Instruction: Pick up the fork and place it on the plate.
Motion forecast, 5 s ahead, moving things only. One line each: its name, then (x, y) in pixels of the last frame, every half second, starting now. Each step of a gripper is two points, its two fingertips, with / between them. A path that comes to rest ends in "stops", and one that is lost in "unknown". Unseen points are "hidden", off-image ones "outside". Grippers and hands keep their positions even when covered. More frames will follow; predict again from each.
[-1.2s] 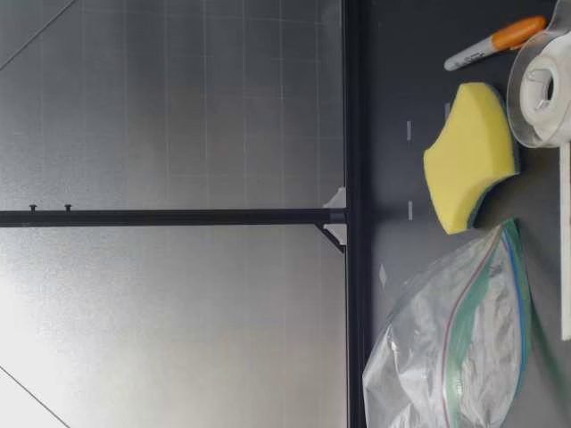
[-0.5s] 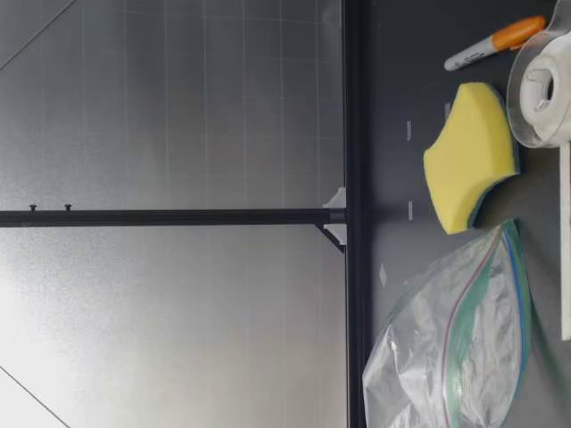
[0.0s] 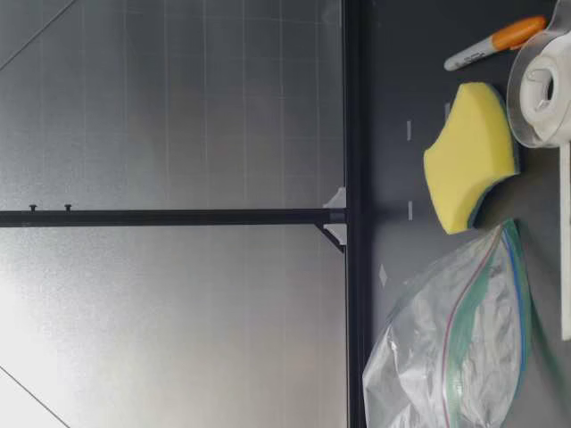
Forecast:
clear zip bag with green seal: (452, 346) (452, 346) (452, 346) (452, 346) (452, 346) (452, 346) (452, 346) (452, 346) (452, 346) (447, 343) (418, 338)
left gripper: outside outside outside outside outside (250, 399)/(302, 426) (356, 367)/(407, 421) (422, 375)/(482, 426) (436, 366)/(499, 416) (418, 371)/(473, 402) (387, 361)/(423, 384)

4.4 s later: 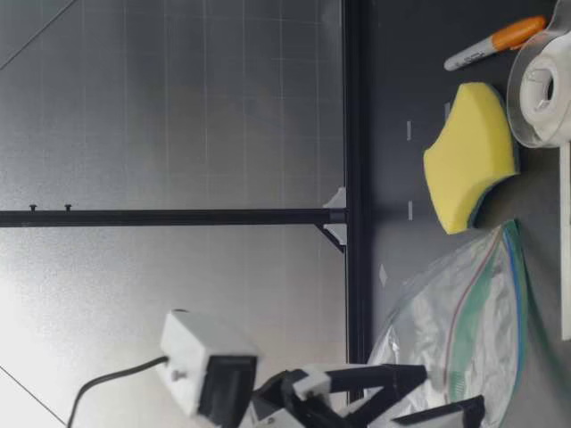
clear zip bag with green seal: (452, 344) (423, 339) (395, 333) (366, 328) (357, 319) (350, 310) (351, 305) (355, 312) (357, 321) stops
left gripper: (425, 373)/(483, 406) (393, 363)/(433, 388) (362, 353)/(383, 369) (330, 343)/(333, 351) (311, 350)/(314, 358) (296, 354)/(300, 363) (296, 352)/(300, 361) (303, 361)/(307, 371) (304, 372)/(308, 382) (301, 372)/(306, 382) (306, 375)/(311, 384)

